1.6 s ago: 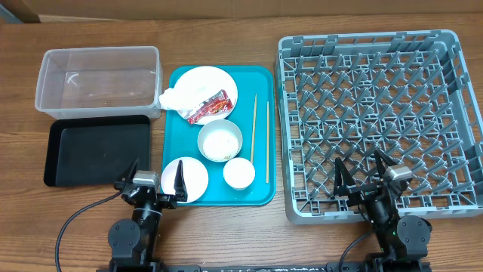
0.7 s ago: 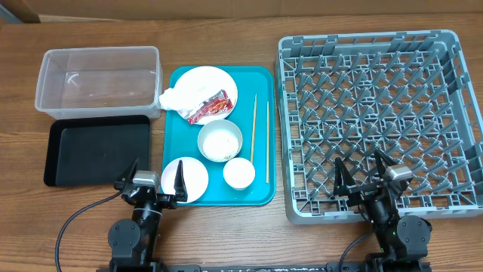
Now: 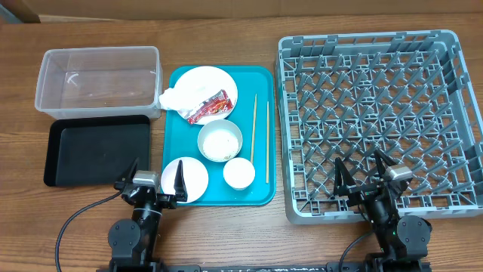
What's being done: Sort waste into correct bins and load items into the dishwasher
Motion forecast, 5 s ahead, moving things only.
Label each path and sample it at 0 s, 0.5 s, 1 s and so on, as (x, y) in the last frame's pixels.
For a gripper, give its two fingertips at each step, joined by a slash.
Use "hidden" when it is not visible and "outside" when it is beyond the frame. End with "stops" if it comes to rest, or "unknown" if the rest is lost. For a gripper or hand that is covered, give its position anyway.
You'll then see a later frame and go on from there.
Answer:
robot's left gripper: (139, 158)/(180, 161) (139, 158)/(180, 161) (139, 158)/(180, 161) (139, 158)/(180, 161) (133, 159)/(174, 160) (127, 153)/(170, 154) (131, 138)/(178, 150) (142, 90)/(186, 112) (159, 64)/(194, 85) (173, 69)/(203, 86) (183, 71)/(209, 88)
robot's right gripper: (337, 158)/(374, 149) (337, 158)/(374, 149) (337, 158)/(374, 149) (337, 158)/(374, 150) (337, 158)/(374, 150) (339, 157)/(377, 148) (351, 153)/(396, 142) (358, 134)/(405, 124) (346, 109)/(389, 100) (327, 114)/(363, 106) (327, 117)/(362, 109)

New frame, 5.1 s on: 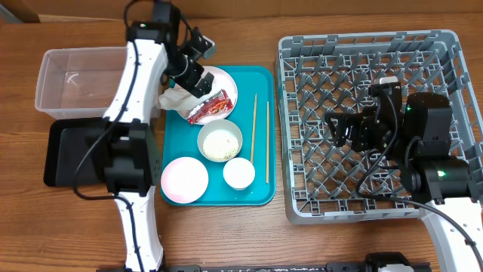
crumpled white napkin: (180, 100) (174, 87) (169, 74) (163, 60) (97, 88) (115, 92) (121, 90) stops
red foil wrapper: (210, 107) (202, 89) (194, 72) (186, 54) (115, 76) (127, 80) (132, 78) stops
robot's left gripper: (185, 74)/(210, 91) (196, 92)/(216, 107) (205, 100)/(206, 100) (179, 41)/(179, 41) (101, 66)/(101, 65) (107, 79)/(109, 72) (104, 65)/(111, 27) (112, 47)/(146, 30) (202, 80)/(239, 84) (180, 135)/(221, 143) (216, 160)/(233, 164)
robot's right gripper: (327, 117)/(362, 109) (323, 120)/(356, 115) (322, 120)/(356, 115) (322, 120)/(356, 115) (322, 120)/(356, 115) (322, 121)/(356, 116) (322, 122)/(355, 117) (317, 124)/(349, 118) (316, 127)/(347, 122) stops

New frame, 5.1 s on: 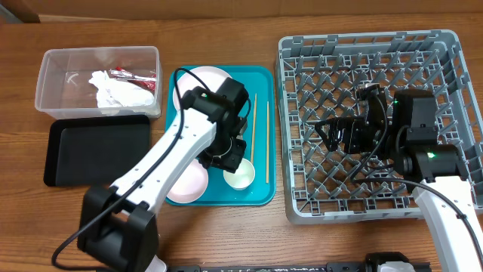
white cup: (239, 174) (239, 178) (253, 131) (259, 116) (257, 112) (291, 111) (311, 184) (313, 189) (315, 193) stops
robot's left gripper: (219, 165)/(234, 169) (224, 174)/(224, 174) (238, 131)/(238, 131) (241, 117)/(241, 117) (240, 115)/(241, 114) (209, 102)/(217, 99) (181, 106)/(195, 103) (200, 114)/(215, 114) (228, 139)/(246, 146) (233, 150)/(241, 154) (238, 143)/(238, 143)
robot's right gripper: (316, 127)/(347, 122) (316, 127)/(346, 123) (296, 115)/(315, 107) (262, 126)/(265, 107) (259, 124)/(260, 108) (293, 120)/(306, 121) (307, 188)/(332, 193) (298, 166)/(338, 176) (325, 121)/(365, 135) stops

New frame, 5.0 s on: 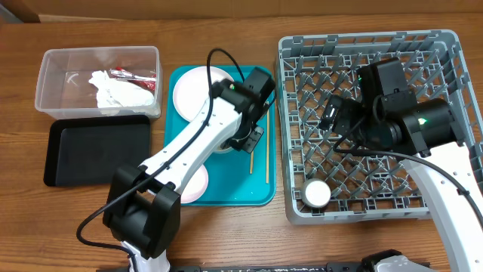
grey bowl: (221, 132) (176, 131) (123, 155) (121, 145) (118, 136) (170, 132) (212, 134) (216, 141) stops
white rice: (221, 137) (175, 136) (116, 161) (121, 160) (125, 159) stops
robot's left gripper: (238, 143)/(238, 143) (198, 133)/(198, 133) (137, 141)/(137, 141) (119, 128)/(119, 128) (108, 123)/(108, 123) (180, 106)/(180, 106) (233, 146)/(235, 147) (219, 122)/(231, 126) (111, 69)/(139, 63) (88, 71)/(135, 59) (88, 70)/(135, 58)
robot's right gripper: (324, 118)/(364, 132) (324, 118)/(364, 132) (324, 118)/(364, 132) (324, 118)/(364, 131) (324, 118)/(364, 131) (323, 117)/(364, 130) (323, 117)/(364, 130) (320, 114)/(360, 127) (242, 118)/(278, 119) (231, 137)/(247, 137) (239, 140)/(240, 140)

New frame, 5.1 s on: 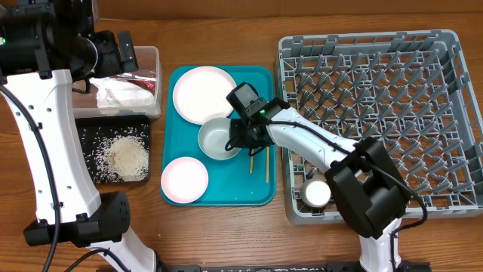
grey bowl: (220, 138) (240, 102) (299, 42) (326, 32) (331, 36) (324, 37) (321, 38) (322, 38) (307, 51) (297, 60) (293, 64)
robot's right gripper: (241, 141)/(241, 141) (260, 106)/(260, 106) (334, 57)/(334, 57) (347, 39)/(347, 39) (345, 42)/(345, 42) (337, 45)/(337, 45) (336, 49)/(336, 49) (338, 48)/(338, 48) (308, 67)/(324, 60) (288, 67)/(310, 57) (241, 92)/(279, 83)

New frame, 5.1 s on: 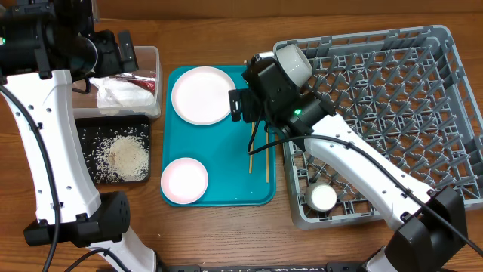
small pink bowl: (184, 180) (184, 180) (184, 180) (184, 180) (223, 154) (287, 110) (337, 86) (343, 87) (344, 87) (341, 85) (339, 85)
robot's right gripper: (235, 101)/(272, 93) (227, 127)/(258, 126) (210, 150)/(234, 148) (204, 172)/(215, 171) (212, 172)/(212, 172) (297, 114)/(298, 114) (354, 97)/(354, 97) (353, 98)/(353, 98) (362, 96)/(362, 96) (361, 97)/(361, 97) (348, 92)/(348, 92)

